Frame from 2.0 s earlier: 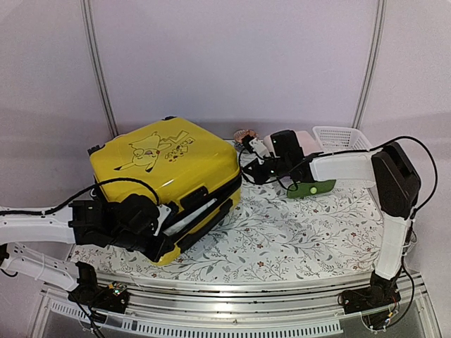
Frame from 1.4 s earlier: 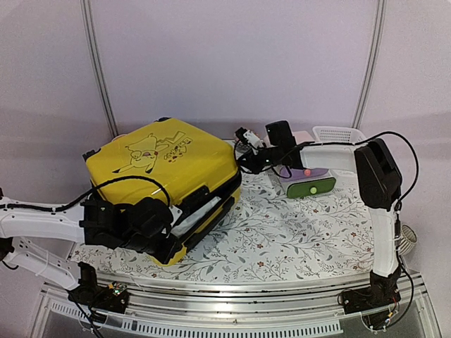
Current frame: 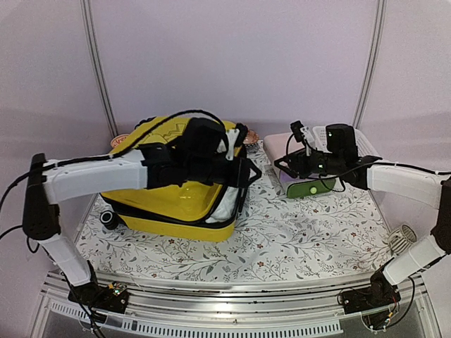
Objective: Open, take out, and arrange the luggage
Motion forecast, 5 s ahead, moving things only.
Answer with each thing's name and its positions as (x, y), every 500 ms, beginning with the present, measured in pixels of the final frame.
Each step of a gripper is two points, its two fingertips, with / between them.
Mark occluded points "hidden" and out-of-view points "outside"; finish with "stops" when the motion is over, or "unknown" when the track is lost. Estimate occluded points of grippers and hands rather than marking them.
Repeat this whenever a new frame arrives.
yellow suitcase: (175, 180) (175, 180) (175, 180) (175, 180) (175, 180) (174, 179) (171, 176) (169, 173) (168, 172) (169, 166) (170, 158)
robot's left gripper: (248, 172)/(260, 174) (147, 159)/(159, 156) (102, 178)/(115, 171) (106, 192)/(117, 185) (114, 201)/(124, 195) (119, 204)/(129, 197) (136, 193)/(140, 190) (148, 199)/(152, 196) (149, 183)/(159, 175) (145, 147)/(156, 138) (157, 119)/(168, 111)
robot's right gripper: (275, 163)/(283, 159) (242, 191)/(249, 184) (210, 203)/(224, 205) (215, 194)/(221, 204) (219, 203)/(219, 204) (212, 202)/(212, 202) (206, 184)/(206, 184) (201, 164)/(201, 164) (200, 158)/(201, 158) (208, 136)/(208, 136) (221, 132)/(223, 137)

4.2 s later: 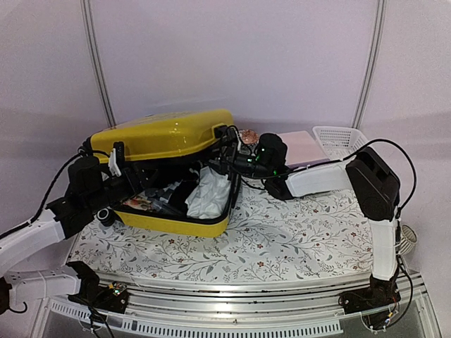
yellow suitcase: (168, 172) (169, 163) (171, 155) (171, 153) (171, 153) (173, 149) (176, 144) (179, 141) stops
robot's left gripper: (149, 177)/(160, 168) (147, 133)/(158, 124) (160, 113)/(170, 106) (164, 110)/(173, 104) (165, 110)/(174, 104) (166, 112)/(175, 106) (142, 138)/(152, 132) (120, 131)/(132, 126) (124, 105)/(138, 106) (137, 90)/(137, 90) (139, 86)/(140, 86)
robot's right gripper: (201, 154)/(201, 155) (211, 126)/(212, 129) (227, 137)/(232, 142) (217, 121)/(242, 105) (218, 100)/(240, 86) (220, 86)/(223, 85) (241, 72)/(244, 71) (254, 70)/(256, 70) (254, 70)/(256, 69) (245, 74)/(257, 71) (258, 108)/(275, 103)

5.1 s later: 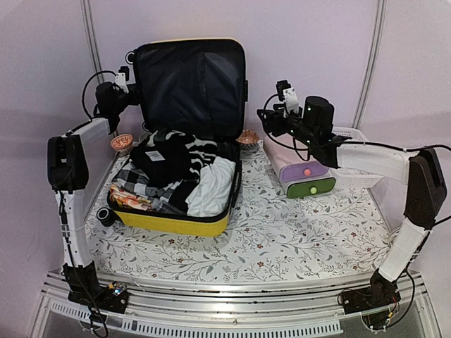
robot's left gripper: (140, 85)/(140, 85) (140, 85)/(141, 85) (141, 84)/(141, 84) (140, 84)/(141, 84) (138, 79)/(138, 79) (131, 79)/(140, 78) (119, 91)/(140, 87) (125, 101)/(144, 93) (181, 131)/(201, 129) (208, 155)/(227, 148) (252, 157)/(254, 155)
robot's right gripper: (258, 112)/(273, 107) (215, 210)/(232, 191) (207, 247)/(211, 239) (197, 227)/(197, 227) (198, 217)/(198, 217) (197, 217)/(199, 216) (206, 211)/(208, 208) (229, 179)/(232, 177) (288, 158)/(296, 158) (321, 152)/(327, 155) (335, 144)/(335, 144)

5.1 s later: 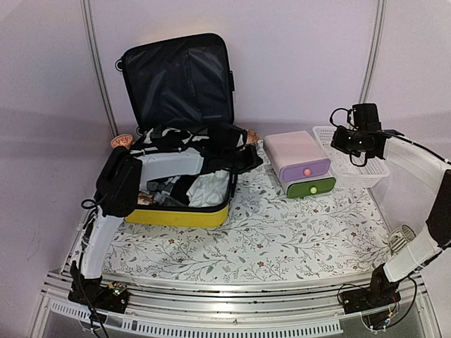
robot's left gripper: (261, 162)/(261, 162) (269, 168)/(269, 168) (277, 160)/(277, 160) (277, 160)/(277, 160) (270, 169)/(270, 169) (268, 164)/(268, 164) (265, 171)/(265, 171) (266, 165)/(266, 165) (263, 151)/(263, 151) (260, 156)/(260, 156) (260, 157)/(260, 157)
robot's right gripper: (335, 141)/(336, 141) (331, 139)/(331, 140) (330, 150)/(330, 151) (339, 169)/(340, 170) (338, 180)/(339, 181) (335, 188)/(339, 191) (323, 182)/(331, 188) (312, 193)/(321, 196) (310, 187)/(317, 188) (309, 187)/(315, 188) (300, 187)/(307, 188)

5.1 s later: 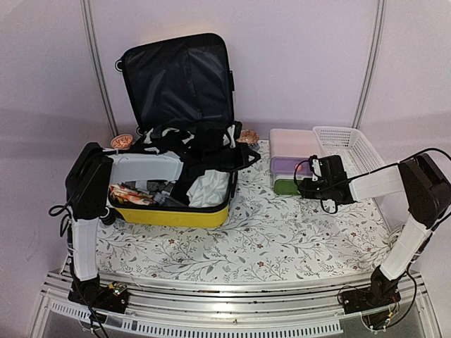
pink box with purple and green drawers: (296, 161) (296, 161) (296, 161) (296, 161) (295, 161) (285, 160) (275, 157) stops
robot's left gripper: (259, 157)/(259, 157) (259, 155)/(259, 155) (259, 155)/(259, 155) (259, 155)/(259, 155) (257, 158)/(257, 158) (255, 152)/(255, 152) (246, 138)/(246, 138) (242, 145)/(242, 145) (232, 146)/(232, 146) (192, 143)/(197, 142) (157, 142)/(170, 139)
robot's right gripper: (298, 187)/(305, 188) (299, 193)/(308, 195) (296, 192)/(306, 194) (297, 188)/(303, 190) (296, 188)/(301, 189) (287, 189)/(292, 190) (280, 182)/(285, 183) (275, 180)/(287, 182) (302, 166)/(315, 168) (325, 152)/(340, 156) (329, 160)/(346, 164)

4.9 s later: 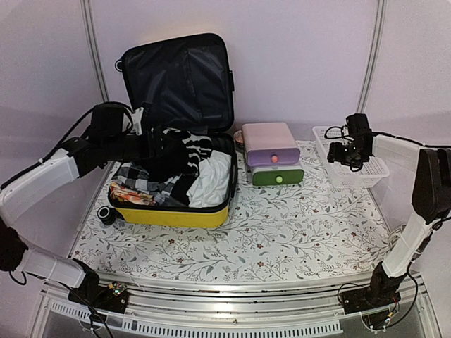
white plastic basket: (350, 156) (350, 158) (349, 161) (342, 174) (331, 193) (328, 197) (326, 200) stops
robot's left gripper: (162, 145)/(174, 142) (135, 131)/(151, 129) (129, 130)/(146, 129) (127, 131)/(145, 130) (135, 126)/(152, 124) (146, 136)/(162, 134) (154, 144)/(170, 143) (147, 144)/(169, 149) (137, 147)/(164, 152) (128, 153)/(154, 151) (129, 156)/(154, 149)
robot's right gripper: (329, 157)/(346, 161) (330, 168)/(345, 170) (325, 172)/(329, 172) (311, 172)/(315, 173) (278, 165)/(298, 171) (310, 179)/(314, 180) (301, 215)/(303, 214) (284, 192)/(287, 192) (280, 178)/(284, 178) (278, 177)/(282, 177) (275, 174)/(280, 174)

